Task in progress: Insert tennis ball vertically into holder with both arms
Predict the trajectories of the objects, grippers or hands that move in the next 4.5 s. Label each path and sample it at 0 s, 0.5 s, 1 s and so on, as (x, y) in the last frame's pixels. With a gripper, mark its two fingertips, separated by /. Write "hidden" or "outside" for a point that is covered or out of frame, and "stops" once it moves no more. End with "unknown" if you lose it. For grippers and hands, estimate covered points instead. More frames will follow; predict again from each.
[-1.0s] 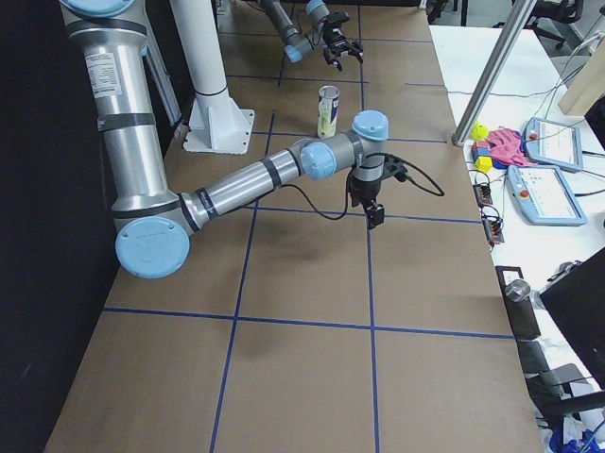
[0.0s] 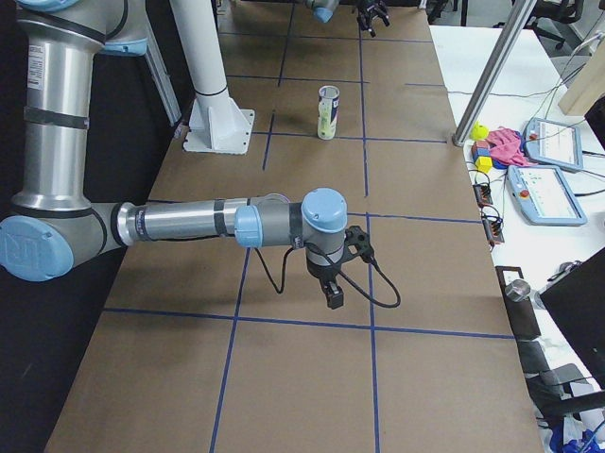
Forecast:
robot's left gripper: (390, 23)/(376, 33) (382, 8)/(375, 17) outside/(357, 7) outside outside outside outside stops
robot's right gripper: (318, 273)/(332, 303) (305, 285)/(311, 318) (307, 285)/(309, 318) (309, 283)/(311, 317) (309, 283)/(312, 316) (307, 285)/(310, 319) stops

